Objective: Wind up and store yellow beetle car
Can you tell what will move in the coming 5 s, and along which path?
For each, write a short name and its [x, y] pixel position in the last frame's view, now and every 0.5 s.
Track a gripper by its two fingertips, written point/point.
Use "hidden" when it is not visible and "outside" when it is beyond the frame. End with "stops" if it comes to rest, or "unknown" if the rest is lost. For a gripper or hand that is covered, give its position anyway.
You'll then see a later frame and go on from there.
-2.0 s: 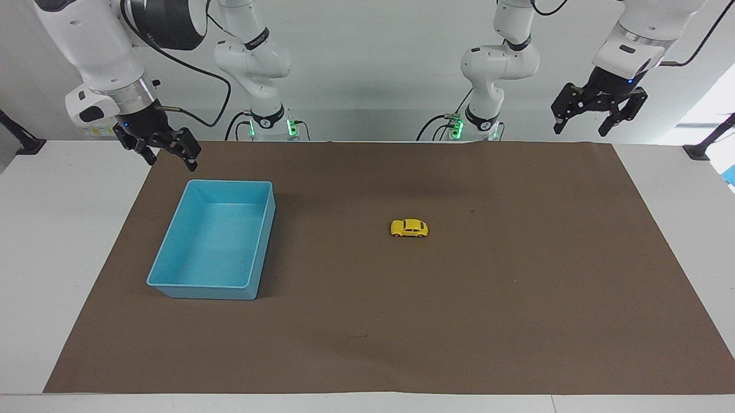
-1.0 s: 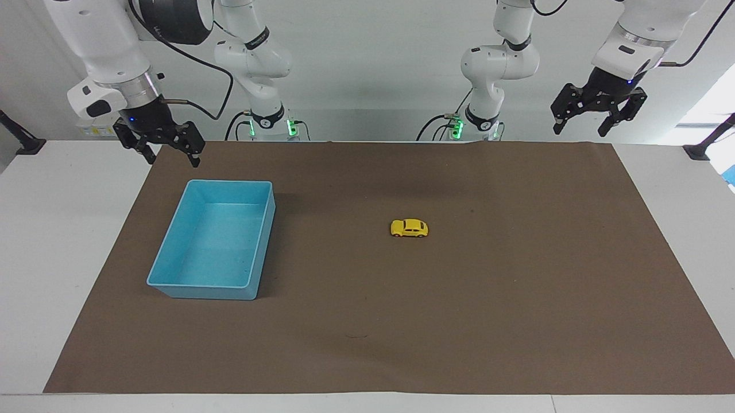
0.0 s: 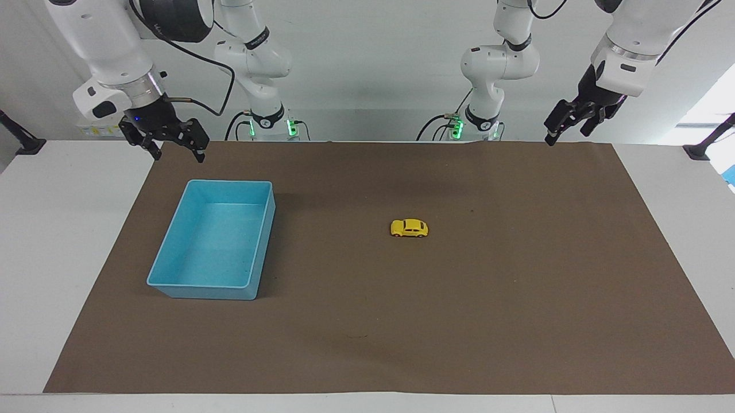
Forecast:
robot's left gripper: [552, 142]/[585, 133] [541, 150]/[562, 132] [535, 168]/[534, 141] [529, 187]/[514, 158] [510, 201]/[492, 171] [466, 224]/[448, 194] [421, 232]/[412, 204] [419, 235]/[410, 209] [418, 236]/[409, 211] [417, 239]/[407, 214] [413, 236]/[409, 225]

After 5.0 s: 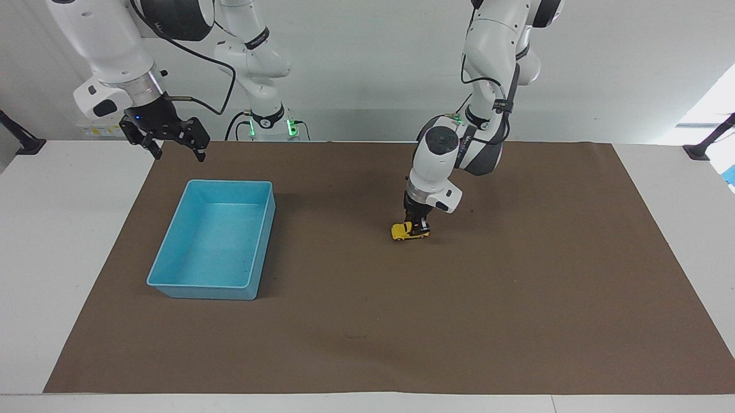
yellow beetle toy car: [410, 231] [412, 231] [420, 231] [429, 232] [435, 231] [441, 231] [427, 234] [362, 244] [286, 257] stops
robot's left gripper: [413, 236]/[409, 225] [414, 236]/[410, 225] [423, 236]/[418, 225] [435, 237]/[430, 226] [441, 236]/[435, 225] [447, 236]/[441, 225] [463, 240]/[447, 214] [462, 240]/[447, 214] [463, 241]/[447, 215] [478, 244]/[461, 218] [491, 229]/[486, 202]
robot's right gripper: [160, 156]/[200, 159] [160, 156]/[200, 159] [160, 156]/[200, 159] [160, 156]/[200, 159] [160, 156]/[200, 159] [160, 156]/[200, 159] [160, 156]/[200, 159] [160, 156]/[200, 158] [160, 155]/[200, 158] [169, 155]/[209, 159] [197, 153]/[231, 165]

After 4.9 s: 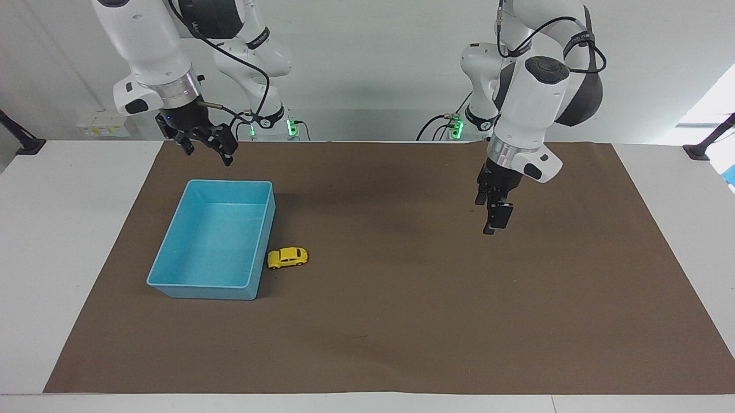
yellow beetle toy car: [287, 257] [287, 257] [287, 257] [287, 257] [287, 257] [287, 257] [287, 257] [289, 254] [291, 243] [285, 231] [271, 218]
robot's left gripper: [490, 232]/[481, 206] [500, 214]/[509, 190] [524, 195]/[545, 178] [551, 176]/[586, 170] [557, 161]/[598, 164] [559, 137]/[603, 141] stops
robot's right gripper: [192, 152]/[228, 163] [218, 159]/[243, 180] [247, 176]/[259, 204] [265, 200]/[267, 231] [273, 218]/[274, 247] [279, 231]/[281, 259] [287, 240]/[289, 267] [291, 249]/[292, 264] [297, 237]/[300, 252] [291, 223]/[295, 238] [283, 205]/[292, 219]

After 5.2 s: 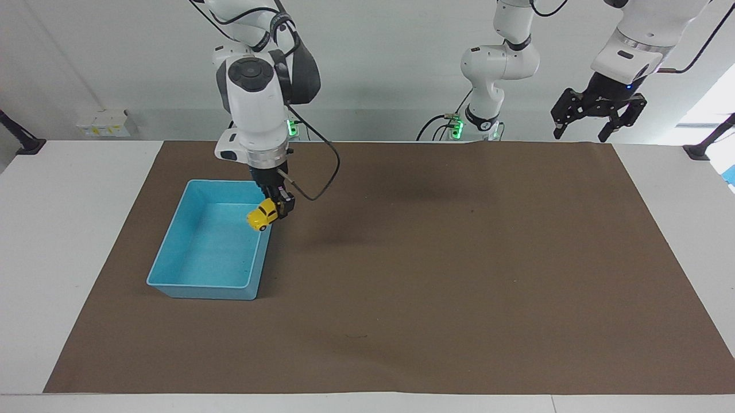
yellow beetle toy car: [265, 213] [228, 217] [202, 220] [210, 224] [220, 228] [225, 230] [229, 232] stops
robot's right gripper: [271, 203]/[282, 216] [229, 206]/[245, 215] [197, 210]/[216, 214] [204, 219]/[222, 219] [215, 224]/[231, 224] [219, 225]/[235, 225] [222, 226]/[238, 226] [211, 225]/[241, 224] [188, 218]/[223, 217] [169, 201]/[207, 204] [156, 171]/[196, 174]

